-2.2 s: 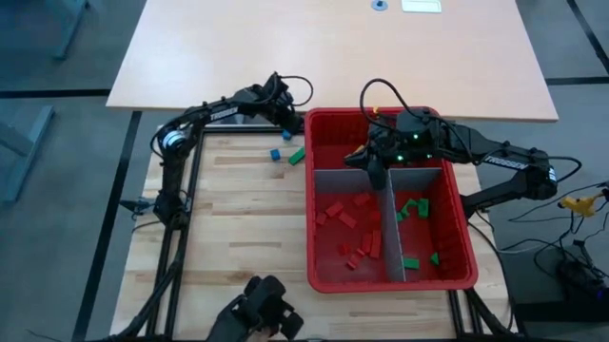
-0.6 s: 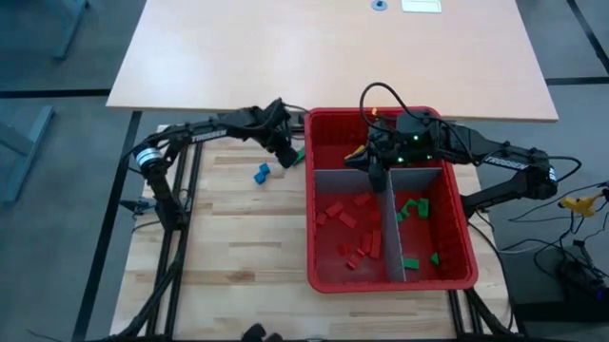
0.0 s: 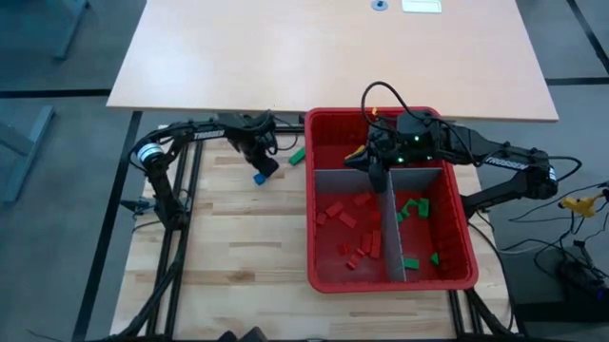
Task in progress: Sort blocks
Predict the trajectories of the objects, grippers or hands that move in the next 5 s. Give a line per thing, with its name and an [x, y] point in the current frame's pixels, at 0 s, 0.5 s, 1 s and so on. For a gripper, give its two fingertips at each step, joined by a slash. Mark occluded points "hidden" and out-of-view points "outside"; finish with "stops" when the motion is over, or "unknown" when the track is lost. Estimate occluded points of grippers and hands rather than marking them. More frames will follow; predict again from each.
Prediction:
blue cube: [260, 178] [252, 198] [243, 220] [242, 223] [242, 224] [241, 230] stops
blue cube: hidden [246, 189] hidden hidden [255, 203] [255, 203] hidden hidden [254, 223] [255, 220] [257, 217]
left gripper: [262, 162]/[265, 161] [245, 181]/[248, 179] [242, 182]/[245, 180] [246, 188]/[249, 186] [248, 197]/[251, 195] [245, 204]/[248, 202] [248, 202]/[251, 200] [251, 200]/[254, 198] [247, 210]/[250, 208] [254, 205]/[257, 203] [281, 174]/[283, 171]

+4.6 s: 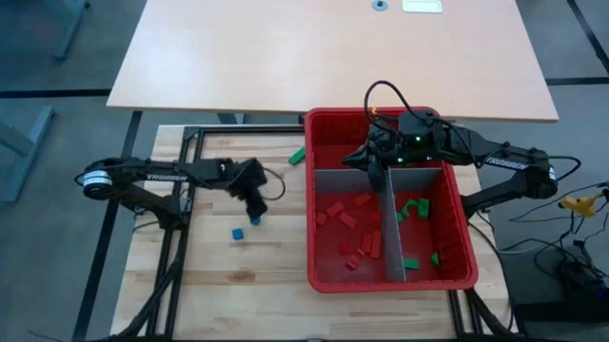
blue cube: [255, 219] [257, 217] [257, 217] [257, 217] [257, 217] [257, 217] [257, 217] [256, 221] [251, 229] stops
long green block: [299, 155] [299, 155] [299, 155] hidden [294, 153] [290, 160] [284, 168] [273, 195] [266, 211] stops
left gripper: [255, 204]/[258, 202] [285, 169]/[287, 166] [298, 153]/[301, 150] [299, 152]/[302, 150] [297, 150]/[300, 147] [292, 154]/[295, 152] [285, 161]/[288, 159] [271, 189]/[273, 187] [255, 201]/[258, 199] [274, 182]/[276, 178] [306, 167]/[308, 163]
right gripper: [342, 159]/[343, 162] [342, 159]/[343, 162] [342, 161]/[343, 165] [342, 162]/[343, 166] [342, 162]/[343, 166] [342, 162]/[343, 166] [342, 162]/[343, 166] [342, 162]/[343, 166] [343, 157]/[344, 161] [344, 147]/[345, 151] [344, 143]/[344, 147]

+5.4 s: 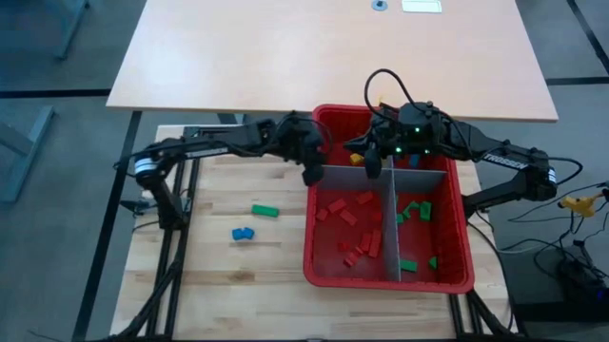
red divided bin: [386, 197] [386, 197] [385, 197] [382, 208] [378, 224] [373, 241] stops
left gripper: [322, 163]/[324, 156] [314, 177]/[321, 171] [307, 190]/[318, 186] [301, 209]/[309, 206] [295, 229]/[300, 227] [289, 242]/[294, 240] [285, 223]/[290, 219] [281, 204]/[286, 198] [277, 194]/[282, 186] [274, 191]/[279, 183] [273, 189]/[277, 181]
right gripper: [344, 143]/[344, 147] [348, 142]/[349, 146] [352, 140]/[353, 144] [363, 125]/[364, 129] [372, 110]/[373, 113] [368, 104]/[369, 107] [359, 104]/[361, 107] [350, 104]/[353, 107] [349, 113]/[352, 116] [346, 127]/[349, 130] [337, 130]/[340, 133]

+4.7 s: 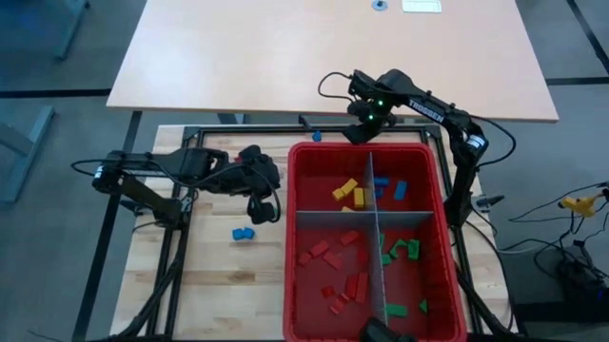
red divided bin: [372, 242] [367, 240] [366, 240] [366, 239] [365, 239] [365, 239] [355, 236] [338, 233] [319, 229] [310, 229] [301, 229]
left gripper: [273, 190]/[278, 182] [272, 188]/[277, 181] [276, 186]/[281, 178] [280, 184]/[286, 175] [283, 177]/[291, 171] [282, 182]/[293, 179] [268, 189]/[276, 187] [248, 198]/[254, 196] [226, 208]/[231, 205] [219, 220]/[225, 218] [214, 239]/[220, 237]
right gripper: [344, 132]/[346, 135] [332, 128]/[335, 132] [341, 126]/[344, 129] [349, 123]/[353, 127] [354, 139]/[359, 142] [379, 148]/[383, 151] [391, 146]/[395, 150] [387, 142]/[391, 146] [376, 138]/[380, 142] [348, 134]/[352, 138] [325, 143]/[329, 146]

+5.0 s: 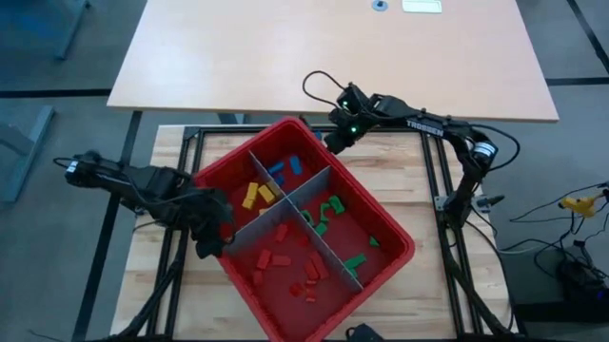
left gripper: [214, 239]/[220, 237] [213, 249]/[219, 246] [215, 237]/[226, 233] [208, 203]/[218, 197] [208, 178]/[217, 172] [204, 169]/[213, 163] [204, 171]/[213, 165] [205, 175]/[214, 170] [208, 174]/[216, 173] [211, 173]/[218, 175] [213, 171]/[219, 174]
right gripper: [325, 143]/[329, 146] [331, 137]/[335, 141] [348, 140]/[352, 143] [364, 176]/[367, 179] [366, 222]/[370, 227] [383, 265]/[387, 268] [391, 274]/[396, 276] [392, 275]/[397, 276] [397, 254]/[402, 257] [403, 233]/[408, 237] [413, 219]/[418, 224]

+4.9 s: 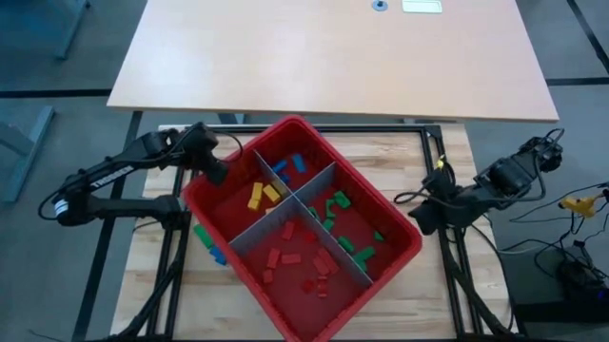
red divided bin: [302, 227] [303, 227] [302, 227] [301, 227] [294, 227] [283, 228] [282, 228] [278, 222] [279, 218] [287, 219] [300, 224]
blue cube: [214, 252] [214, 252] [214, 252] [214, 252] [214, 252] hidden hidden [208, 260] [208, 264] stops
blue cube: [221, 258] [221, 258] [221, 258] [221, 258] [221, 258] hidden hidden [216, 265] [217, 268] stops
long green block: [204, 237] [204, 237] [204, 237] [204, 237] [200, 242] [194, 250] [195, 251] [196, 259] [196, 263] stops
left gripper: [213, 171]/[219, 174] [214, 171]/[219, 174] [213, 171]/[217, 174] [211, 172]/[216, 175] [210, 171]/[214, 174] [211, 166]/[216, 169] [218, 158]/[223, 161] [215, 152]/[220, 155] [206, 161]/[210, 164] [205, 168]/[210, 169] [210, 174]/[216, 173]
right gripper: [412, 214]/[417, 219] [419, 242]/[423, 247] [413, 246]/[418, 250] [407, 250]/[412, 254] [398, 247]/[403, 251] [389, 238]/[394, 242] [388, 234]/[393, 238] [383, 212]/[388, 216] [384, 197]/[389, 201] [387, 187]/[392, 191] [392, 180]/[396, 184]

